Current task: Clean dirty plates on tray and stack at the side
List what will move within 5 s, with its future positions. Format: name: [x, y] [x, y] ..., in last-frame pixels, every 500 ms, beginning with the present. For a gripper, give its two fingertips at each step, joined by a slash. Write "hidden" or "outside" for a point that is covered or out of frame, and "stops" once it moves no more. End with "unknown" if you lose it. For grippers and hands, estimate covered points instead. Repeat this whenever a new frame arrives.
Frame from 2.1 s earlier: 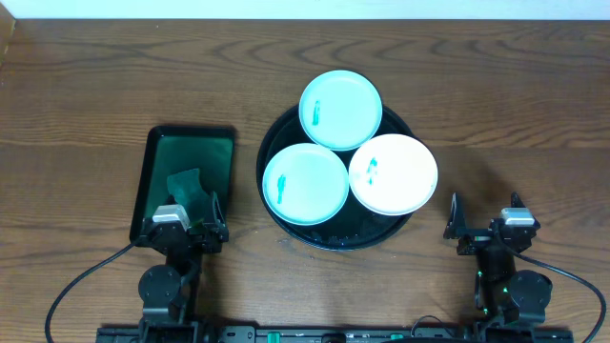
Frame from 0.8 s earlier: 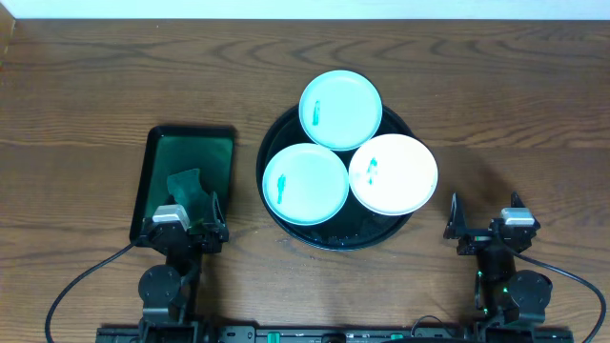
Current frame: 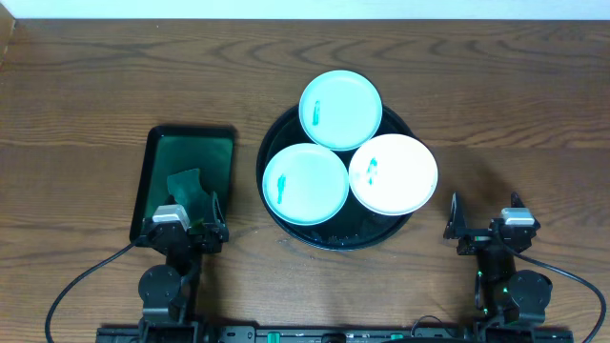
green sponge: [191, 197] [191, 197] [191, 197] [191, 197] [191, 197] [191, 197] [191, 197] [187, 187] [176, 158] [179, 170] [189, 178]
robot's left gripper: [174, 195]/[214, 193] [174, 195]/[214, 193] [181, 181]/[219, 186] [166, 176]/[208, 171] [160, 199]/[202, 177] [173, 202]/[207, 187] [180, 197]/[204, 186] [185, 184]/[188, 183] [172, 156]/[175, 155] [158, 145]/[161, 144] [179, 181]/[182, 180]
robot's right gripper: [458, 195]/[511, 194] [458, 195]/[511, 194] [458, 195]/[511, 194] [458, 195]/[511, 194] [458, 195]/[511, 194] [458, 195]/[511, 194] [458, 195]/[511, 194] [458, 195]/[511, 194] [458, 195]/[511, 194] [463, 194]/[517, 195] [446, 204]/[511, 181]

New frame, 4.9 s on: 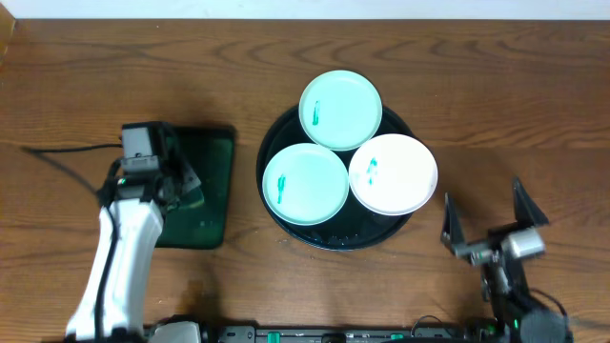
green sponge: [185, 181] [200, 170] [214, 160] [251, 151] [288, 170] [288, 170] [306, 176] [314, 180] [315, 180] [307, 177] [294, 171]
robot's left gripper: [176, 174]/[178, 173] [177, 156]/[179, 154] [186, 159]/[189, 157] [254, 144]/[257, 144] [288, 161]/[291, 160] [288, 161]/[291, 160] [302, 160]/[305, 159] [297, 171]/[316, 167] [306, 169]/[325, 166] [315, 174]/[317, 173] [288, 176]/[290, 175]
robot's right gripper: [450, 195]/[511, 178] [437, 179]/[494, 146] [411, 131]/[434, 96] [359, 110]/[385, 106] [329, 140]/[348, 136] [332, 165]/[345, 162] [338, 168]/[340, 167] stops

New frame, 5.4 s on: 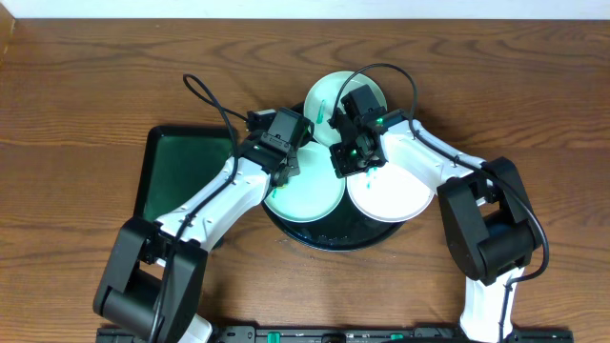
green sponge: [283, 167] [292, 179] [279, 177] [302, 176] [295, 179] [288, 182] [282, 182] [278, 160] [274, 163] [283, 175] [289, 185]
white plate: [391, 181] [391, 181] [385, 186] [387, 184] [386, 184] [386, 185] [384, 189] [380, 194] [384, 190] stops
robot's left gripper: [271, 159]/[273, 159] [292, 177]/[294, 176] [263, 176]/[265, 176] [300, 170]/[302, 169] [262, 176]/[265, 176] [287, 177]/[289, 177] [269, 178]/[271, 178] [281, 143]/[283, 143] [266, 160]/[268, 160] [283, 178]/[285, 178] [286, 181]/[288, 181]

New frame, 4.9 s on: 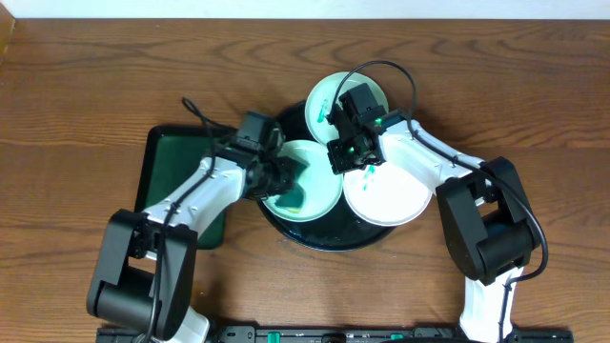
green sponge: [291, 185] [284, 183] [271, 180] [229, 173] [192, 168] [177, 173] stops
mint green plate: [300, 181] [297, 176] [294, 172] [293, 175] [293, 169] [293, 129] [295, 117] [305, 111] [344, 104] [422, 90] [478, 105]
mint green plate: [347, 112] [354, 116] [360, 118] stops
white plate: [388, 185] [382, 193] [377, 200] stops
robot's left gripper: [289, 183]/[291, 182] [295, 189]/[296, 189] [257, 172]/[259, 171] [240, 133]/[242, 132] [175, 162]/[177, 161] [154, 171]/[156, 169] stops
robot's right gripper: [336, 162]/[336, 162] [336, 161]/[336, 161] [334, 163]/[334, 163] [333, 161]/[333, 161] [327, 161]/[327, 161] [318, 102]/[318, 102] [319, 94]/[319, 94] [306, 80]/[306, 80] [335, 98]/[335, 98] [476, 79]/[476, 79] [518, 115]/[518, 115]

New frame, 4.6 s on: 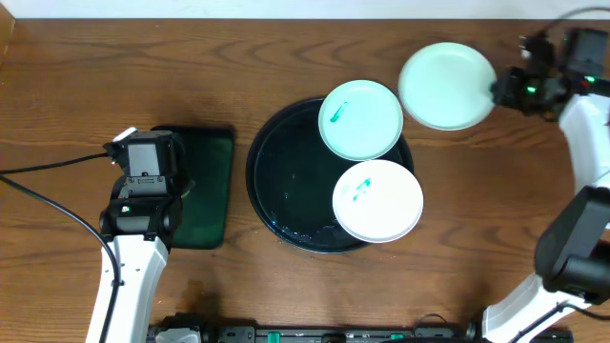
green sponge: [173, 174] [173, 174] [173, 174] [173, 174] [175, 174] [175, 174] [196, 162] [241, 151] [283, 153] hidden hidden
mint green plate: [447, 86] [475, 107] [460, 115] stops
mint green plate: [361, 120] [361, 120] [361, 120] [361, 120] [361, 120] [355, 120] [323, 131] [306, 156] [303, 162] stops
robot's left gripper: [156, 171]/[158, 170] [156, 171]/[158, 170] [156, 171]/[158, 170] [156, 171]/[158, 170] [157, 172]/[160, 170] [157, 172]/[160, 170] [183, 160]/[185, 159] [241, 148]/[243, 147] [290, 147]/[292, 147] [272, 159]/[274, 158] [286, 145]/[288, 145]
robot's right gripper: [494, 87]/[494, 87] [514, 119]/[514, 119] [484, 107]/[506, 118] [408, 92]/[430, 95] [383, 122]/[406, 124] [394, 122]/[394, 122] [362, 121]/[362, 121] [340, 149]/[340, 149] stops

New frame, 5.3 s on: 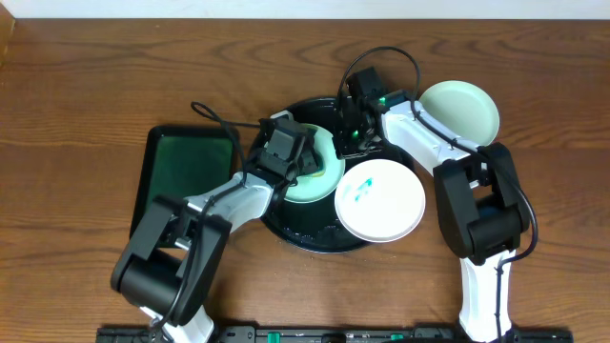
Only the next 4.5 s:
green sponge: [307, 155] hidden [305, 153] [303, 159] [297, 161] [290, 159] [293, 161] hidden hidden [155, 150]
mint green plate: [303, 163] [303, 163] [303, 163] [303, 163] [303, 163] [303, 163] [302, 163] [304, 161] [302, 145] [296, 116]
robot's left gripper: [305, 151]/[307, 150] [278, 153]/[280, 153] [276, 144]/[278, 144] [301, 160]/[303, 159] [270, 159]/[272, 159] [290, 153]/[292, 153] [292, 159]/[294, 159] [260, 147]/[262, 148] [210, 129]/[213, 129] [149, 149]/[151, 148]
robot's right gripper: [340, 152]/[340, 152] [340, 152]/[340, 152] [340, 152]/[340, 152] [340, 152]/[340, 152] [340, 153]/[340, 153] [340, 153]/[340, 153] [340, 153]/[340, 153] [339, 152]/[339, 152] [349, 112]/[349, 112] [315, 86]/[315, 86]

